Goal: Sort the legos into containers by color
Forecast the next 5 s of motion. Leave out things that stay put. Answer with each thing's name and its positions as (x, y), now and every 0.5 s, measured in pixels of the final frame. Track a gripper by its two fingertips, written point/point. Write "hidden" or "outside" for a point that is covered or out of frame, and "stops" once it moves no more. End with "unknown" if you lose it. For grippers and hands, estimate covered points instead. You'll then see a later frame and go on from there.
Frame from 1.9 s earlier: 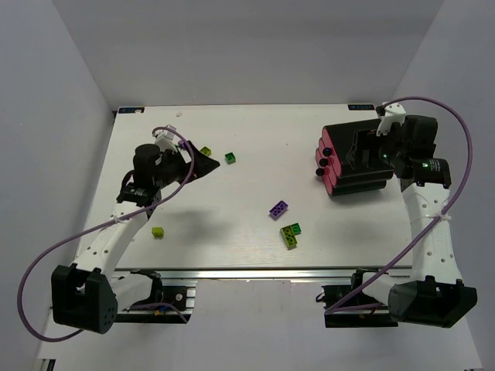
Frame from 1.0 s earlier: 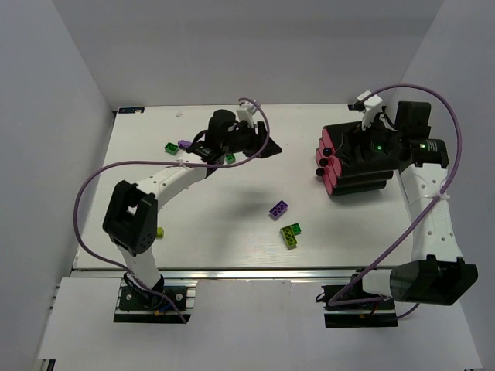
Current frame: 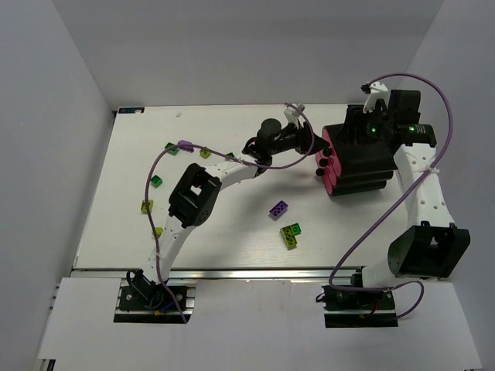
pink drawer with black knob: (356, 148) (356, 148) (356, 148) (356, 148) (356, 148) (342, 151) (336, 152) stops
robot's left gripper: (322, 140)/(330, 144) (324, 147)/(330, 150) (326, 149)/(332, 151) (327, 153)/(332, 154) (328, 152)/(332, 153) (311, 156)/(316, 157) (295, 155)/(306, 156) (256, 150)/(265, 150) (213, 183)/(228, 180) (208, 197)/(223, 192) (207, 197)/(222, 191)
robot's right gripper: (337, 136)/(353, 134) (336, 137)/(351, 134) (335, 140)/(351, 137) (335, 141)/(350, 138) (335, 145)/(350, 141) (337, 147)/(352, 144) (328, 154)/(346, 142) (308, 199)/(308, 179) (300, 241)/(295, 216) (302, 238)/(297, 214) (299, 237)/(293, 215)

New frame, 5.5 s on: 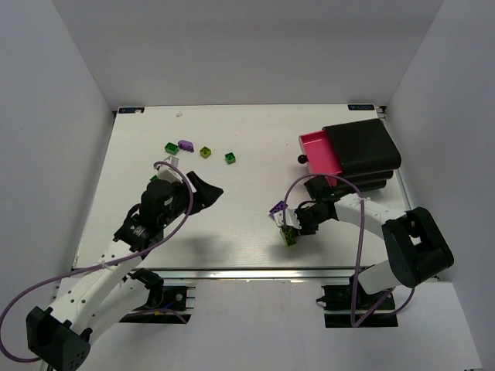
long lime brick: (288, 236) (273, 206) (256, 187) (246, 176) (247, 172) (247, 171) (249, 163) (252, 153) (249, 138) (246, 145) (240, 166)
long green brick: (292, 230) (278, 200) (263, 183) (254, 175) (254, 171) (254, 170) (258, 173) (265, 175) (289, 159) hidden (310, 150)
robot's left gripper: (208, 196)/(222, 190) (221, 185)/(234, 180) (220, 180)/(235, 179) (223, 177)/(238, 170) (234, 182)/(244, 172) (243, 178)/(248, 171) (248, 176)/(251, 172) (249, 162)/(251, 158) (247, 143)/(249, 140) (245, 154)/(248, 150) (238, 176)/(242, 173)
robot's right gripper: (294, 233)/(291, 225) (281, 211)/(280, 202) (257, 189)/(261, 182) (253, 184)/(257, 179) (252, 178)/(256, 172) (252, 178)/(257, 172) (255, 177)/(259, 172) (265, 184)/(269, 178) (291, 165)/(297, 159) (309, 151)/(317, 147) (314, 147)/(323, 143)

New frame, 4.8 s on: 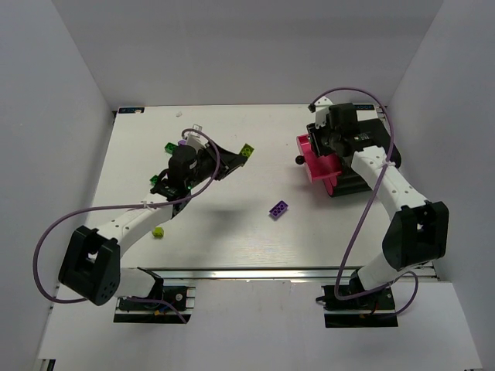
long lime brick: (244, 153) (235, 179) (225, 203) (218, 215) (215, 218) stops
small green brick: hidden (230, 158) (230, 158) (230, 158) hidden hidden hidden (299, 121) (318, 155) (319, 158) (318, 159)
robot's left gripper: (243, 161)/(246, 158) (233, 183)/(237, 180) (219, 211)/(225, 208) (209, 223)/(220, 218) (195, 217)/(214, 208) (184, 205)/(203, 193) (165, 197)/(187, 185) (144, 188)/(166, 177) (140, 187)/(161, 175) (148, 187)/(166, 176) (156, 183)/(163, 178)
robot's right gripper: (314, 148)/(322, 144) (310, 142)/(321, 137) (270, 150)/(278, 136) (234, 164)/(248, 155) (222, 162)/(238, 152) (229, 159)/(235, 155) (241, 144)/(246, 139) (301, 135)/(308, 130) (317, 154)/(326, 144) (316, 151)/(329, 138) (316, 150)/(329, 138)

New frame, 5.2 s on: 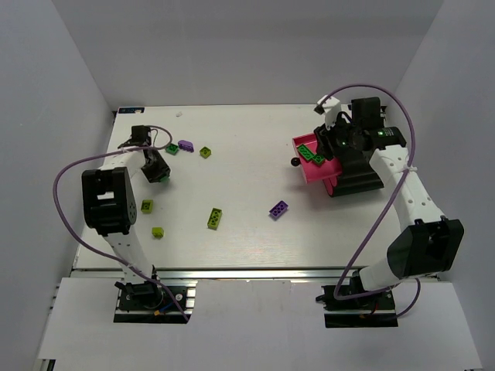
small green brick: (163, 178) (249, 134) (304, 134) (329, 148) hidden hidden hidden hidden hidden hidden (325, 150)
medium green brick: (172, 148) (172, 148) (172, 148) (172, 148) (172, 148) (172, 148) (172, 148) (172, 148) (171, 154) (234, 140) (292, 134)
robot's left gripper: (161, 179)/(169, 175) (250, 132)/(255, 130) (309, 140)/(314, 139) (314, 134)/(323, 132) (232, 123)/(238, 119) (171, 140)/(184, 126) (160, 152)/(169, 135) (166, 156)/(175, 140) (169, 157)/(173, 150) (223, 122)/(228, 118) (299, 133)/(303, 131)
robot's right gripper: (317, 150)/(327, 142) (324, 137)/(324, 137) (328, 138)/(328, 138) (332, 136)/(334, 136) (317, 150)/(331, 139) (313, 153)/(326, 142) (313, 154)/(326, 143) (312, 155)/(325, 144) (313, 154)/(325, 144) (320, 142)/(320, 142) (323, 141)/(329, 138)

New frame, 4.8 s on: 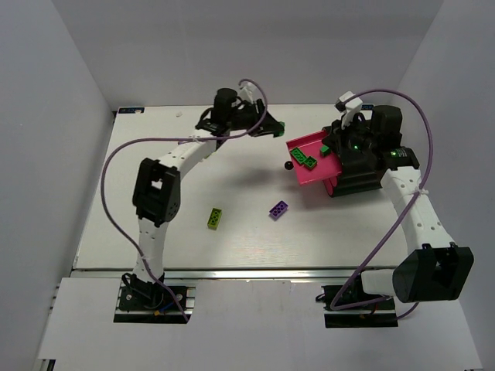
pink drawer with black knob: (321, 156) (321, 156) (321, 156) (321, 156) (321, 156) (325, 154) (333, 150) (336, 150) (341, 150) (347, 151) (349, 151)
long green brick: (299, 155) (299, 155) (298, 155) (297, 155) (297, 155) (300, 154) (309, 150) (312, 149) hidden hidden hidden
small green brick: (310, 162) (310, 162) (306, 165) (301, 169) (301, 169) (304, 167) (313, 163) (316, 161) hidden hidden hidden
small green brick: (325, 150) hidden hidden (322, 149) (322, 149) (324, 149) (332, 145) (334, 144) hidden hidden hidden
medium green brick: (279, 129) (305, 140) (311, 151) (310, 162) (310, 162) (313, 161) (320, 154) (323, 152) hidden hidden hidden
robot's left gripper: (277, 130)/(282, 127) (308, 140)/(314, 137) (308, 138)/(315, 135) (248, 127)/(251, 125) (272, 165)/(275, 163) (290, 161)/(295, 157) (298, 154)/(303, 149) (301, 151)/(306, 146) (309, 149)/(313, 143) (318, 154)/(322, 149) (314, 156)/(319, 150)
robot's right gripper: (323, 139)/(325, 138) (323, 146)/(331, 141) (317, 154)/(325, 146) (319, 151)/(319, 151) (336, 131)/(344, 128) (351, 128)/(361, 125) (363, 134)/(382, 134) (380, 136)/(406, 139) (379, 133)/(400, 136) (367, 138)/(383, 139) (361, 140)/(380, 141)

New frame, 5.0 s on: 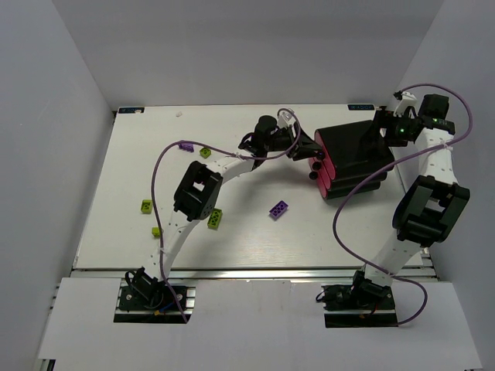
pink drawer with black knob: (346, 161) (346, 161) (346, 161) (346, 161) (342, 161) (333, 163) (324, 165) stops
robot's left gripper: (316, 155)/(321, 149) (298, 158)/(303, 152) (311, 163)/(317, 157) (315, 169)/(320, 163) (316, 168)/(320, 164) (299, 170)/(303, 166) (285, 174)/(292, 168) (251, 156)/(262, 148) (192, 148)/(204, 142) (167, 186)/(185, 175) (165, 188)/(184, 176)
robot's right gripper: (361, 140)/(380, 141) (361, 140)/(380, 141) (361, 140)/(380, 141) (361, 140)/(380, 141) (361, 140)/(381, 142) (362, 141)/(382, 142) (364, 141)/(384, 141) (383, 133)/(407, 127) (315, 171)/(312, 145) (281, 218)/(266, 197) (281, 216)/(268, 198)

